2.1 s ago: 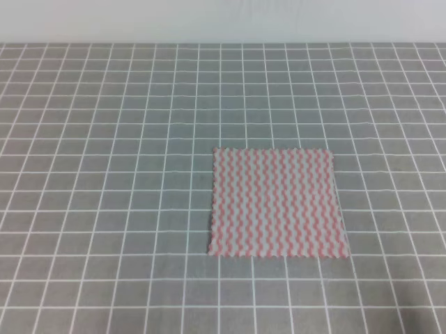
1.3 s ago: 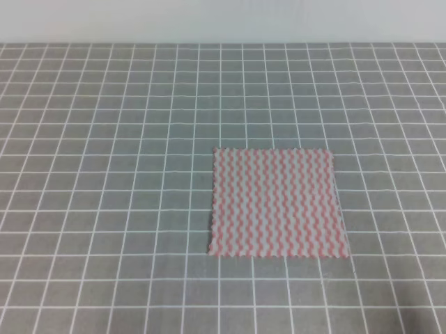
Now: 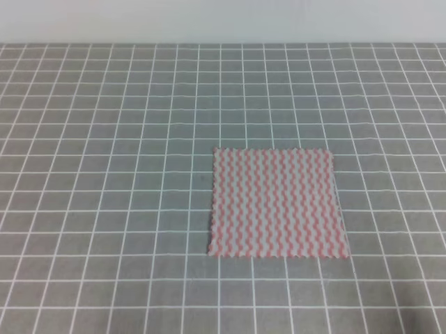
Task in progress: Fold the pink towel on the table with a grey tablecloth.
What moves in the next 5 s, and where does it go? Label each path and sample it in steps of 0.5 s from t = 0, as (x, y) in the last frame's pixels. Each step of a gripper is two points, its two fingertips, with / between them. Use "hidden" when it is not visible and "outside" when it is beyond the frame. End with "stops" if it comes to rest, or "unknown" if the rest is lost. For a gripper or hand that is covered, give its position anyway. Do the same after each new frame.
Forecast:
left gripper: outside outside outside outside outside outside (84, 197)/(84, 186) (131, 206)/(134, 195) (190, 217)/(196, 207) (195, 218)/(201, 207) (196, 216)/(201, 204)
right gripper: outside outside outside outside outside outside (434, 222)/(436, 207) (394, 230)/(389, 212) (343, 240)/(330, 218) (337, 247)/(322, 224) (335, 253)/(319, 229)

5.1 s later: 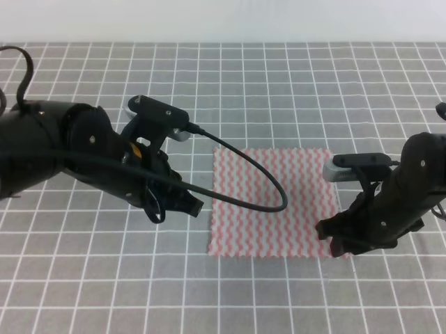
pink zigzag towel: (277, 202) (275, 202) (274, 201) (271, 198) (269, 195) (267, 191) (267, 189) (267, 189) (268, 186) (269, 183) (271, 181)
left gripper: (196, 215)/(201, 204) (193, 215)/(199, 204) (189, 220)/(194, 205) (189, 249)/(194, 219) (216, 291)/(230, 264) (213, 289)/(230, 262) (215, 287)/(232, 260) (220, 284)/(236, 257) (223, 273)/(233, 234) (225, 254)/(231, 213) (228, 236)/(232, 195)
right gripper: (334, 254)/(318, 230) (336, 243)/(317, 220) (336, 230)/(315, 208) (331, 214)/(311, 192) (328, 202)/(308, 182) (325, 189)/(307, 169) (324, 183)/(306, 164) (324, 183)/(306, 164) (327, 185)/(307, 166) (330, 187)/(309, 170) (330, 187)/(309, 170)

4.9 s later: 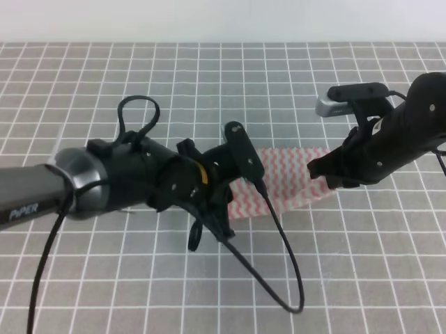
pink zigzag towel: (270, 182) (272, 180) (274, 178) (275, 177) (275, 176) (275, 175) (275, 174) stops
left gripper: (228, 238)/(231, 197) (231, 228)/(235, 188) (236, 224)/(240, 185) (237, 213)/(240, 174) (236, 203)/(238, 164) (234, 204)/(236, 165) (232, 201)/(233, 163) (232, 203)/(233, 167) (231, 198)/(229, 161) (233, 196)/(232, 159) (236, 194)/(234, 158)
right gripper: (330, 187)/(309, 170) (328, 186)/(307, 170) (340, 181)/(319, 163) (341, 180)/(320, 162) (339, 179)/(319, 162) (337, 173)/(317, 157) (335, 171)/(315, 156) (334, 164)/(313, 151) (333, 162)/(312, 149) (335, 162)/(312, 148) (337, 161)/(311, 147)

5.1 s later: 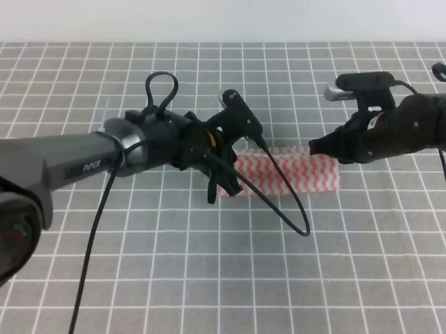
pink zigzag towel: (275, 170) (275, 170) (275, 170) (275, 168) (275, 168) (275, 168) (275, 168) (275, 168) (274, 168) (267, 168) (261, 168)
left gripper: (236, 193)/(235, 158) (236, 190)/(235, 154) (237, 187)/(236, 152) (227, 175)/(228, 144) (222, 165)/(218, 135) (244, 169)/(239, 146) (249, 177)/(254, 169) (248, 192)/(253, 185) (248, 193)/(253, 185) (248, 193)/(253, 185) (241, 171)/(246, 164)
right gripper: (337, 161)/(311, 147) (337, 162)/(310, 148) (336, 163)/(309, 149) (334, 164)/(310, 149) (333, 170)/(311, 154) (328, 172)/(309, 156) (318, 172)/(305, 153) (317, 180)/(303, 160) (320, 177)/(301, 157) (307, 166)/(290, 146) (293, 162)/(279, 140)

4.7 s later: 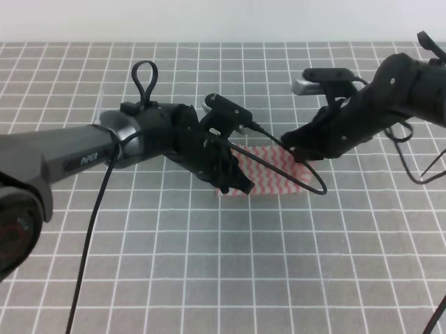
pink zigzag towel: (263, 168) (260, 168) (252, 168) (247, 168) (246, 169) (244, 170) (242, 171) stops
left gripper: (248, 193)/(253, 185) (237, 157)/(242, 150) (226, 128)/(232, 117) (222, 116)/(228, 104) (222, 116)/(228, 104) (222, 116)/(228, 104) (222, 116)/(228, 104) (222, 118)/(228, 106) (221, 119)/(226, 108) (221, 121)/(226, 110) (232, 141)/(238, 132)
right gripper: (298, 161)/(283, 140) (289, 162)/(277, 141) (265, 155)/(257, 133) (242, 161)/(238, 138) (234, 165)/(231, 140) (227, 164)/(227, 139) (222, 161)/(225, 136) (217, 159)/(224, 137) (228, 181)/(232, 156) (232, 165)/(236, 141) (254, 183)/(254, 161)

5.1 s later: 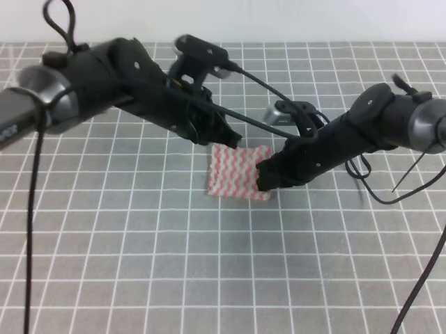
left gripper: (235, 146)/(240, 138) (249, 188)/(254, 180) (247, 189)/(253, 181) (237, 156)/(242, 147) (191, 75)/(197, 60) (68, 207)/(78, 125) outside outside outside outside outside
right gripper: (259, 189)/(258, 166) (255, 164)/(254, 143) (265, 160)/(260, 145) (284, 111)/(282, 97) (334, 30)/(337, 9) (417, 88)/(418, 58) outside (445, 122)/(442, 97) (445, 150)/(433, 106) (436, 209)/(419, 143) outside

